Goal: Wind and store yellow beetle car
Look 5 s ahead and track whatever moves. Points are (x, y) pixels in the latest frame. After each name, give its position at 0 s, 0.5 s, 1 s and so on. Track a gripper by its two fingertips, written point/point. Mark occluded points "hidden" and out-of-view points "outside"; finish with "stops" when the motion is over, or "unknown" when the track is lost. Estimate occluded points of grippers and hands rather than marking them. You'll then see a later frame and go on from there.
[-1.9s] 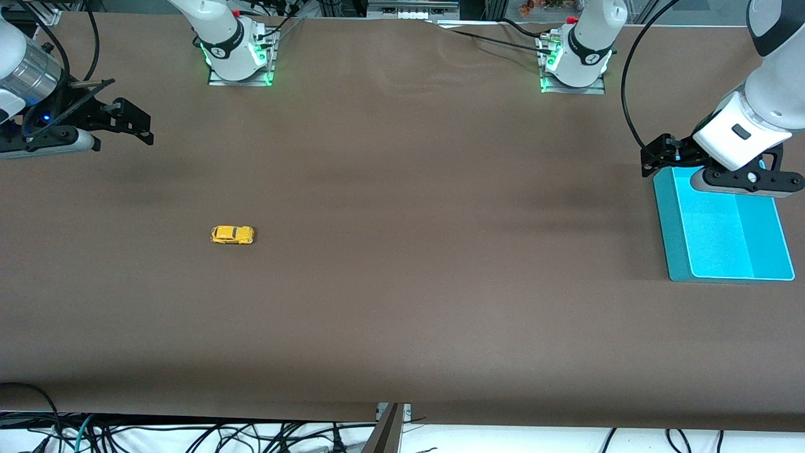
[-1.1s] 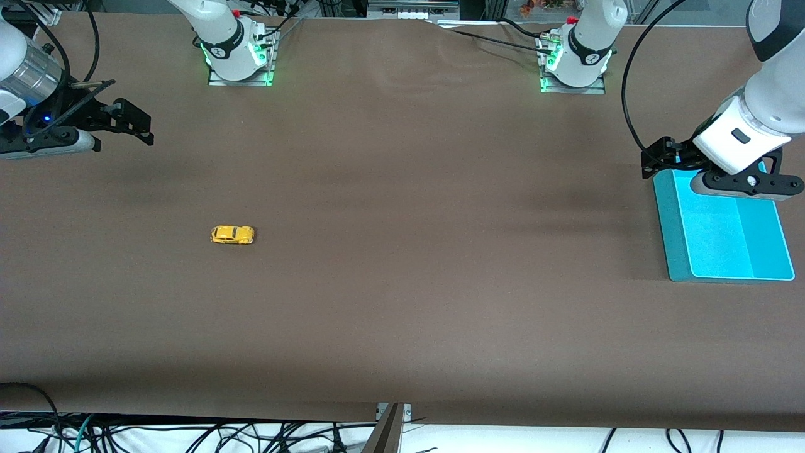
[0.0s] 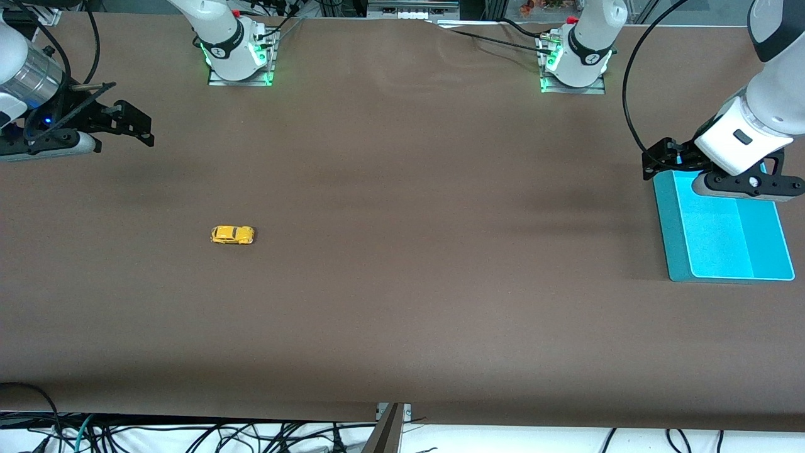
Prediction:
robot's right gripper: (102, 148)/(150, 142) (111, 161)/(159, 154) (109, 161)/(157, 155) (111, 160)/(159, 153) (141, 175)/(183, 157) (196, 218)/(221, 188) (220, 237)/(235, 205) (223, 246)/(233, 216) (227, 242)/(233, 225) stops

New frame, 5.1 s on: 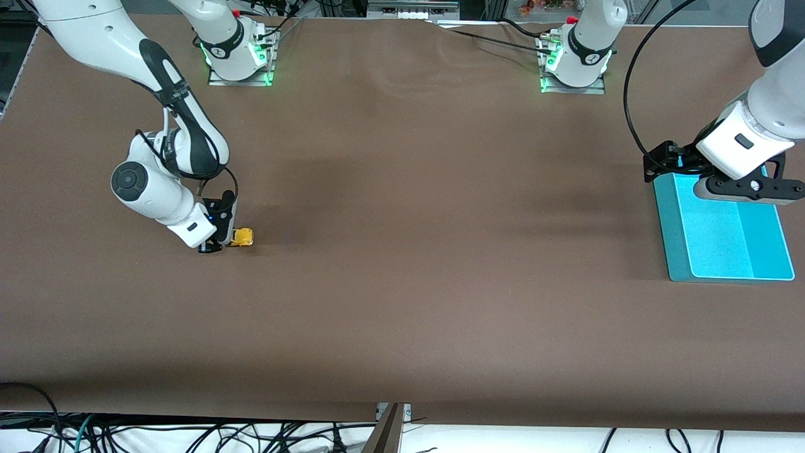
yellow beetle toy car: (233, 237) (217, 237) (200, 237) (184, 238) (178, 238) (215, 235) (353, 228) (519, 220) (616, 215) (635, 214) (635, 214)
robot's left gripper: (648, 177)/(698, 181) (647, 178)/(697, 182) (647, 178)/(697, 182) (647, 178)/(697, 182) (647, 178)/(697, 182) (647, 178)/(697, 182) (647, 178)/(697, 182) (647, 178)/(697, 182) (646, 178)/(696, 182) (640, 176)/(690, 183) (638, 162)/(679, 184)
robot's right gripper: (228, 244)/(230, 230) (223, 244)/(226, 231) (203, 245)/(206, 232) (175, 245)/(178, 232) (167, 246)/(169, 233) (179, 257)/(183, 225) (156, 257)/(162, 220) (119, 230)/(130, 189) (97, 209)/(113, 168) (89, 189)/(119, 151) (78, 141)/(128, 121)

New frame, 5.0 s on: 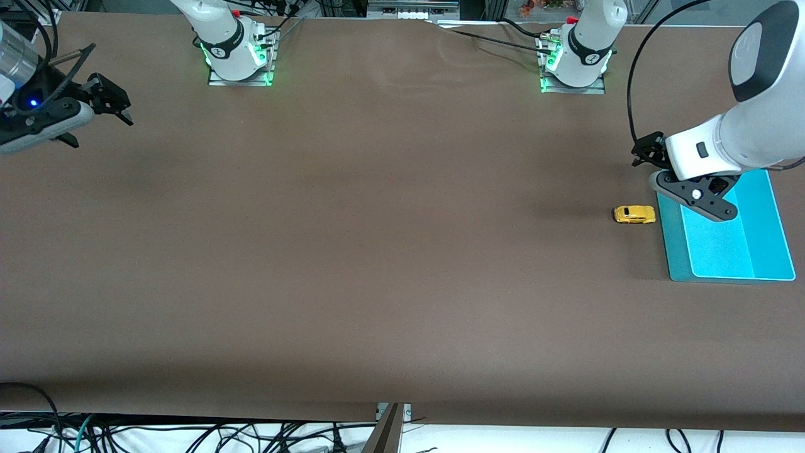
yellow beetle toy car: (635, 214) (635, 214) (635, 214) (635, 214) (635, 214) (637, 214) (643, 215) (649, 216) (707, 212) (708, 223) (704, 230)
robot's left gripper: (638, 162)/(680, 184) (657, 169)/(682, 202) (644, 191)/(654, 225) (642, 199)/(648, 231) (639, 200)/(645, 230) (630, 208)/(633, 224) (617, 212)/(620, 228) (648, 207)/(651, 226) (723, 198)/(726, 216) (702, 217)/(705, 234) (710, 213)/(716, 241)
robot's right gripper: (78, 143)/(128, 122) (72, 120)/(127, 111) stops

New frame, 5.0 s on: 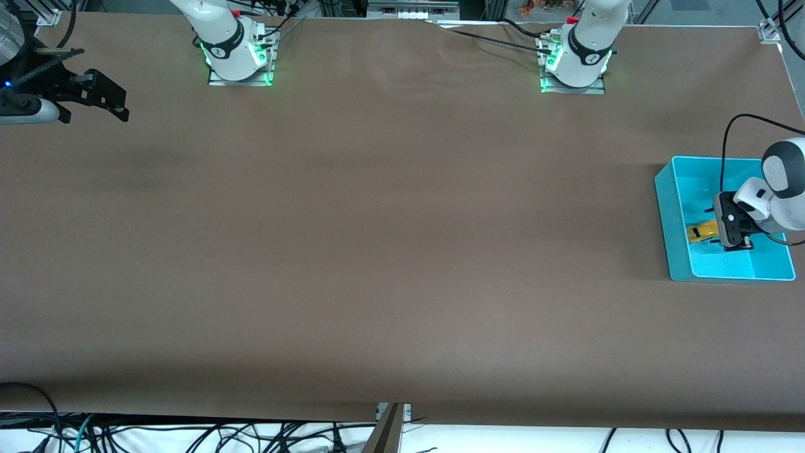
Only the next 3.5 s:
robot's left gripper: (710, 213)/(715, 241) (752, 194)/(763, 231) (748, 191)/(776, 228) (683, 182)/(723, 210) (658, 185)/(710, 197) (660, 173)/(711, 177) (659, 171)/(710, 176) (659, 163)/(710, 167)

